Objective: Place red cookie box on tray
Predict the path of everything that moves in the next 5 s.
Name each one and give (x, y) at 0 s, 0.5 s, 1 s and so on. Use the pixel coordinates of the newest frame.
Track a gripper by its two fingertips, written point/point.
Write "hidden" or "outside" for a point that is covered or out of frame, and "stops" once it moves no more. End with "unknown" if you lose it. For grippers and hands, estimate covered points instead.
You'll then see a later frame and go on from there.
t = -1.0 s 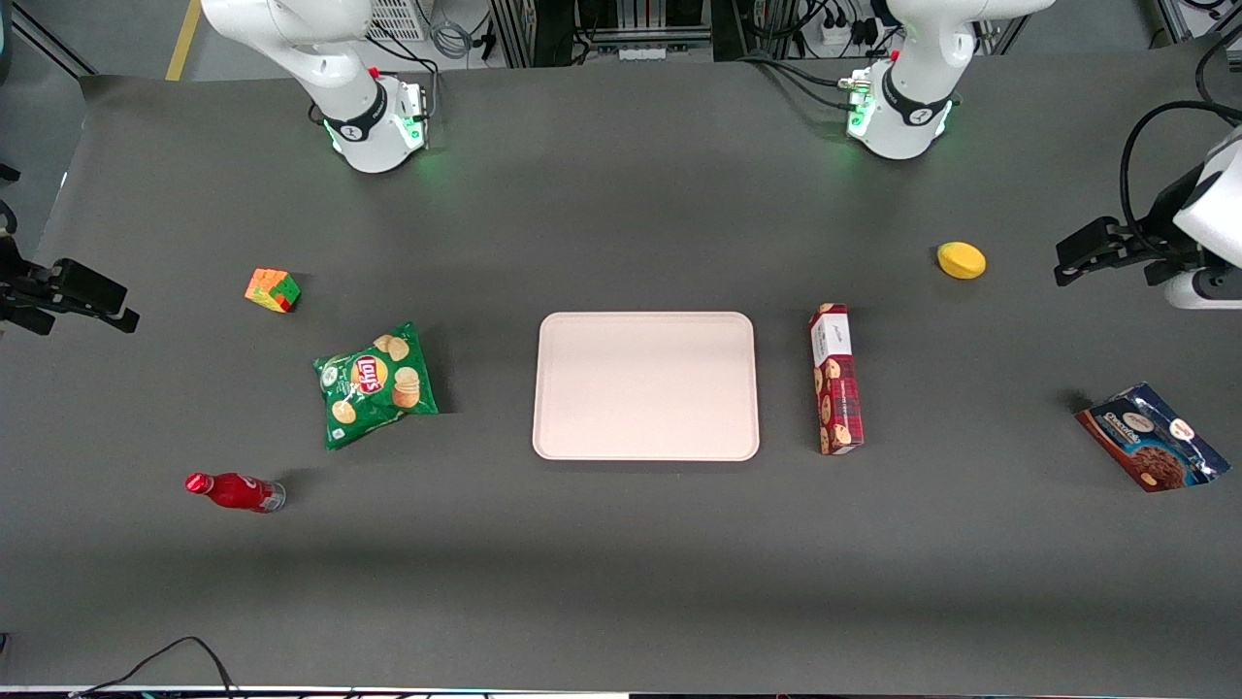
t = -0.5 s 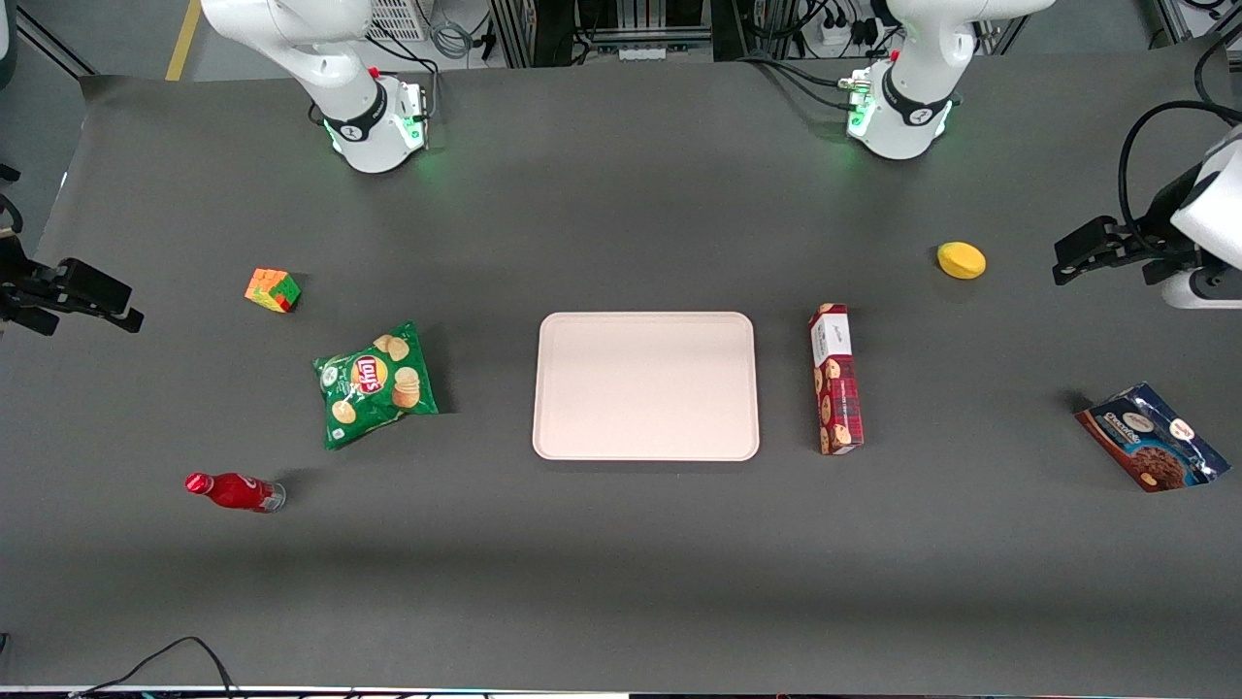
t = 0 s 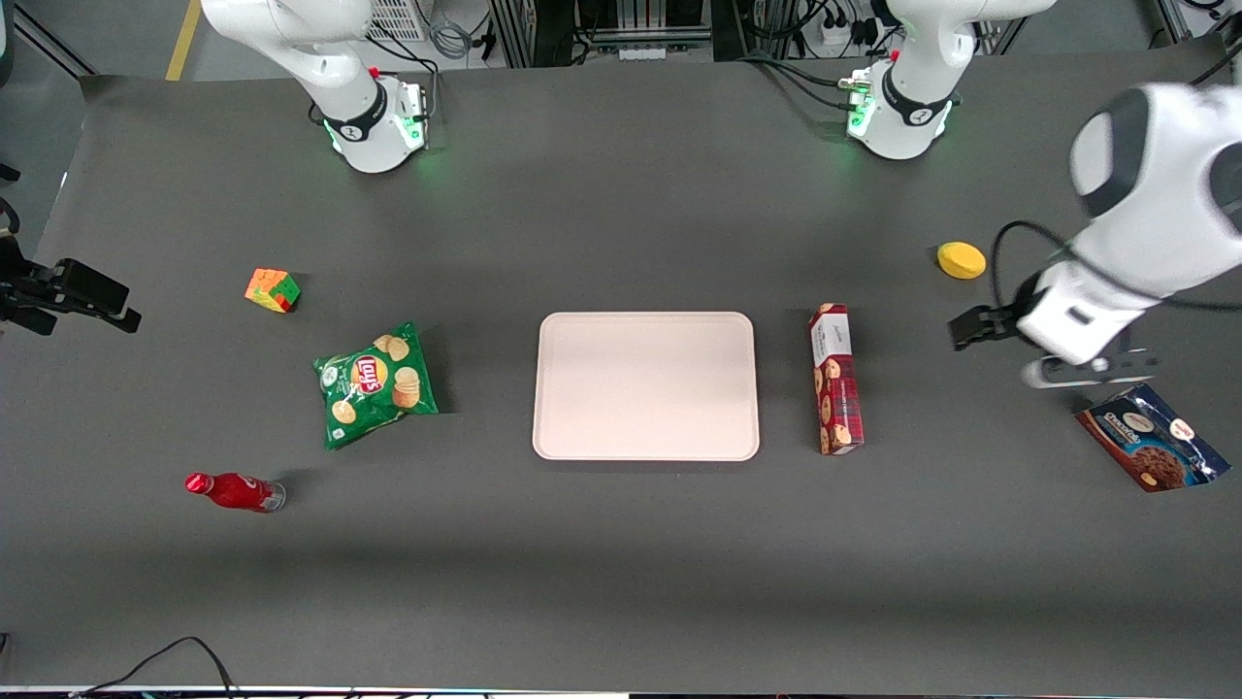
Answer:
red cookie box: (836, 379) (836, 379) (836, 379) (836, 379) (836, 378) (831, 375) (827, 371) (753, 357) (725, 374) stops
gripper: (958, 344)/(1025, 338) (861, 355)/(919, 348) (827, 382)/(878, 377) (812, 379)/(861, 372) (824, 381)/(845, 379) (833, 387)/(845, 385) (822, 375)/(837, 374) (745, 360)/(760, 358) (716, 375)/(729, 373) (716, 380)/(729, 379) (718, 384)/(731, 383)

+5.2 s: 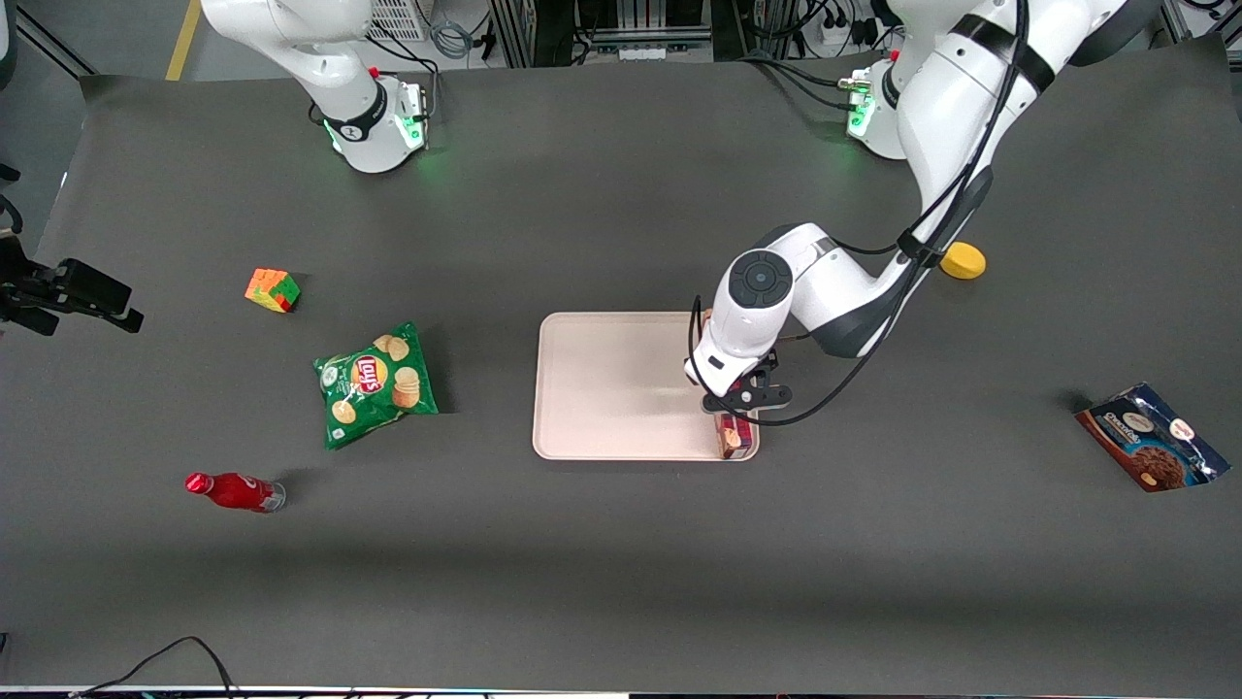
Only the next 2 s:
gripper: (710, 385)/(739, 382) (705, 394)/(757, 386) (764, 415)/(826, 407) (925, 387)/(1003, 382) (1077, 374)/(1163, 375)

